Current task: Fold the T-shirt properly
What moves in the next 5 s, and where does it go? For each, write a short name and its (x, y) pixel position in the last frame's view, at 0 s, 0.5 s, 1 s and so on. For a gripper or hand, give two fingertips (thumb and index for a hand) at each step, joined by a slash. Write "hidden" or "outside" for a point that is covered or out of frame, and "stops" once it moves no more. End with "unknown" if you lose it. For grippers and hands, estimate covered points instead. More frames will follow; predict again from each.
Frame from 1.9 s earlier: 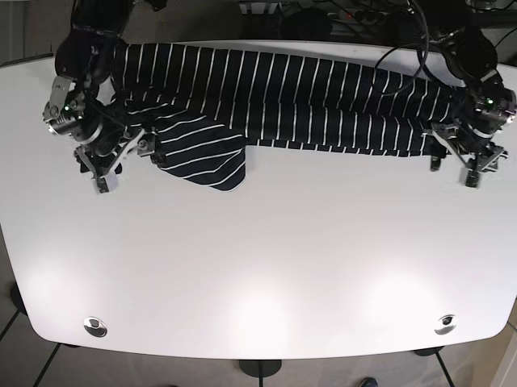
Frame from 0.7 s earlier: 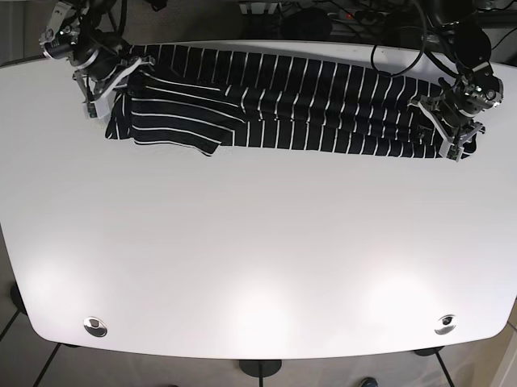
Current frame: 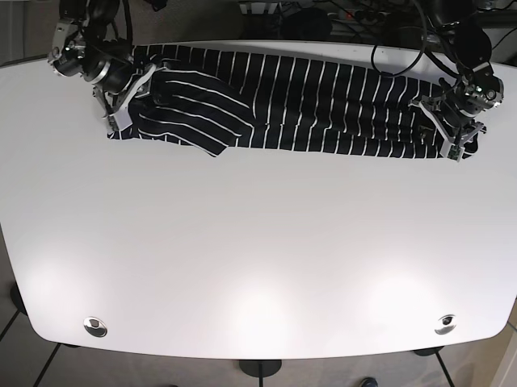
dark T-shirt with white stripes: (279, 102) (279, 114) (279, 127) (279, 140) (256, 141) (243, 141) (242, 141) (242, 141) (242, 141) (229, 158) (223, 171)
robot's left gripper: (442, 146)/(423, 140) (446, 164)/(418, 158) (477, 136)/(452, 139) (454, 145)/(436, 147) (413, 164)/(411, 163) (319, 162)/(313, 159) (276, 185)/(254, 167) (353, 158)/(350, 156) (358, 150)/(355, 148) (315, 161)/(312, 160) (274, 161)/(270, 160)
robot's right gripper: (166, 101)/(157, 104) (150, 143)/(144, 143) (148, 141)/(142, 142) (154, 140)/(148, 141) (155, 139)/(149, 140) (155, 139)/(149, 140) (155, 141)/(149, 142) (105, 159)/(78, 148) (151, 152)/(135, 147) (133, 174)/(129, 174) (209, 194)/(205, 196)

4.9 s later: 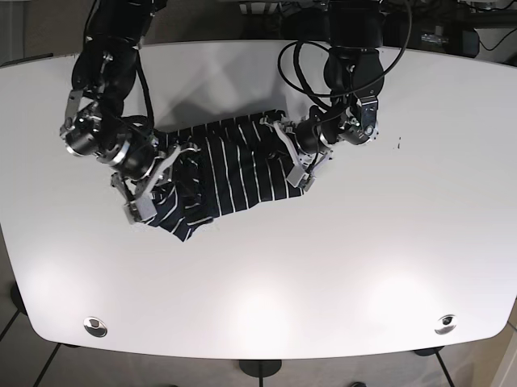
dark T-shirt with white stripes: (220, 171) (238, 169) (239, 168) (240, 167) (239, 167) (239, 165) (246, 168) (269, 171) (296, 174) (360, 172) (500, 148)
robot's left gripper: (274, 161)/(270, 160) (274, 161)/(270, 160) (356, 171)/(352, 170) (364, 158)/(360, 156) (293, 176)/(281, 167) (259, 151)/(251, 143) (297, 174)/(291, 169) (319, 245)/(298, 228) (313, 221)/(275, 214) (381, 192)/(349, 180) outside/(511, 140)
robot's right gripper: (191, 194)/(187, 195) (241, 184)/(232, 188) (283, 173)/(247, 192) (306, 169)/(286, 180) (208, 197)/(186, 205) (211, 224)/(205, 225) (187, 198)/(182, 199) (221, 156)/(215, 158) (212, 167)/(206, 169) (202, 172)/(196, 173) (202, 174)/(196, 176)

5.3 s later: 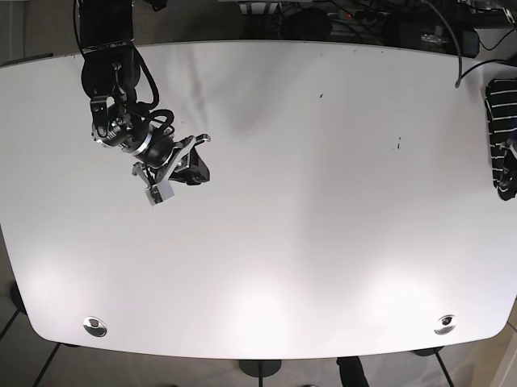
dark T-shirt with white stripes: (509, 137) (509, 137) (509, 137) (507, 145) (479, 312) hidden hidden hidden hidden hidden hidden
camouflage T-shirt: hidden (273, 241) (273, 241) (274, 241) (270, 240) (230, 275) (202, 303) (221, 305) (237, 306) (242, 307) (237, 306)
human hand: outside outside (486, 272)/(507, 253) (501, 212)/(509, 198) (486, 334)/(504, 330) outside outside outside outside outside outside
robot's left gripper: outside/(502, 179) (424, 199)/(391, 178) (401, 176)/(365, 162) (401, 175)/(365, 162) (401, 175)/(366, 162) (408, 177)/(372, 170) (385, 183)/(347, 174) (363, 192)/(324, 179) (333, 201)/(297, 189) (280, 208)/(247, 192) (262, 213)/(260, 212)
robot's right gripper: (204, 181)/(198, 183) (177, 173)/(169, 176) (189, 211)/(159, 212) (219, 222)/(192, 215) (192, 220)/(191, 219) (164, 279)/(163, 280) outside outside outside outside outside

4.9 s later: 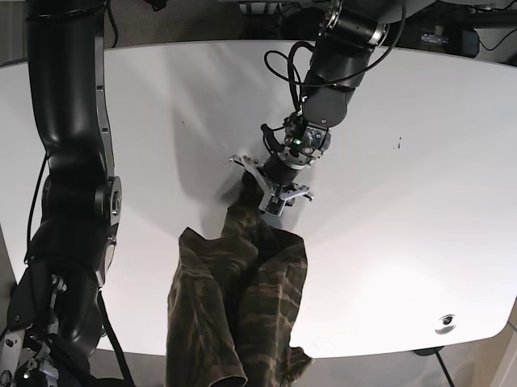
camouflage T-shirt: (238, 308) (233, 298) (311, 347) (298, 274) (284, 202) (279, 172) (281, 172) (280, 170) (275, 162) (272, 172) (277, 255)
robot's left gripper: (265, 216)/(247, 207) (360, 251)/(358, 251) outside (480, 195)/(478, 195) (484, 116)/(482, 116) (474, 184)/(444, 174) (419, 247)/(394, 240) (375, 237)/(367, 237) (428, 246)/(427, 246) (437, 245)/(436, 245) outside
robot's right gripper: outside outside outside (99, 268)/(97, 268) (122, 144)/(120, 144) (124, 142)/(122, 142) (128, 145)/(127, 145) (128, 144)/(127, 144) (100, 144)/(98, 144) (94, 147)/(92, 147) (83, 333)/(81, 333)

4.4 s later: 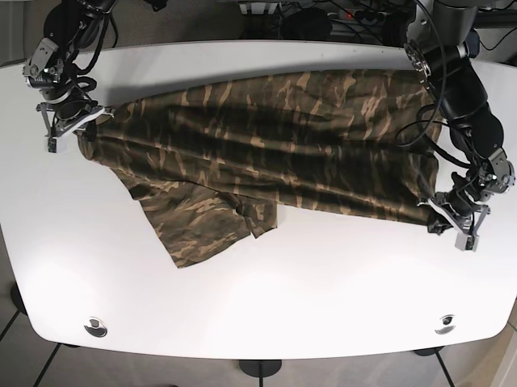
camouflage T-shirt: (271, 156) (276, 239) (281, 322) (274, 285) (265, 208) (265, 196) (263, 196) (249, 222) (234, 343) (267, 260) (264, 221)
robot's left gripper: (437, 238)/(436, 238) (434, 358)/(433, 358) outside (486, 285)/(485, 285) (470, 161)/(469, 161) (469, 153)/(468, 152) (469, 172)/(467, 172) (408, 311)/(407, 311) outside (478, 305)/(477, 305) (474, 142)/(473, 142)
robot's right gripper: (90, 140)/(89, 140) (80, 290)/(79, 290) outside (103, 229)/(102, 229) (116, 123)/(115, 123) (137, 114)/(111, 117) (118, 111)/(117, 111) (89, 197)/(87, 197) outside (97, 230)/(96, 230) (115, 112)/(114, 112)

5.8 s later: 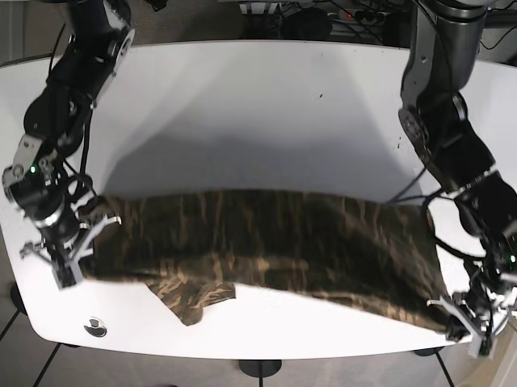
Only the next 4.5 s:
camouflage T-shirt: (271, 246) (271, 355) (277, 287) (284, 220) (286, 204) (300, 298) (298, 286) (279, 206) (271, 187) (268, 185)
robot's left gripper: (453, 344)/(452, 344) outside (481, 293)/(479, 293) (499, 151)/(498, 151) (442, 261)/(441, 260) outside (488, 299)/(487, 299) (476, 159)/(474, 159) (460, 195)/(459, 194) (446, 207)/(444, 207)
robot's right gripper: (92, 269)/(90, 270) outside (93, 256)/(91, 257) (114, 111)/(112, 111) (119, 195)/(117, 195) outside (132, 252)/(130, 253) (124, 132)/(122, 132) (123, 105)/(122, 106) (124, 105)/(122, 106)

